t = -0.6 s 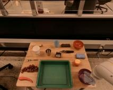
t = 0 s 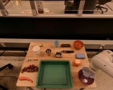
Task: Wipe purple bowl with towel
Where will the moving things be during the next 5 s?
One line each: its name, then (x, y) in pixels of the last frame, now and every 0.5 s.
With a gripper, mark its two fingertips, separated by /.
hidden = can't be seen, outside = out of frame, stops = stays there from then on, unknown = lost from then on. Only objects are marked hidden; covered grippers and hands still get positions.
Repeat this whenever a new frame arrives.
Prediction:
light blue-gray towel: (89, 73) (87, 74) (86, 75) (85, 77) (86, 77) (86, 78) stops
robot's right gripper: (91, 68)/(91, 67) (87, 70)/(87, 69) (87, 73)/(88, 72) (88, 72)/(89, 71) (87, 76)/(91, 67) (86, 78)/(92, 64) (86, 78)/(92, 64) (86, 78)/(92, 65) (86, 78)/(92, 64) (87, 77)/(94, 64) (87, 76)/(94, 63)

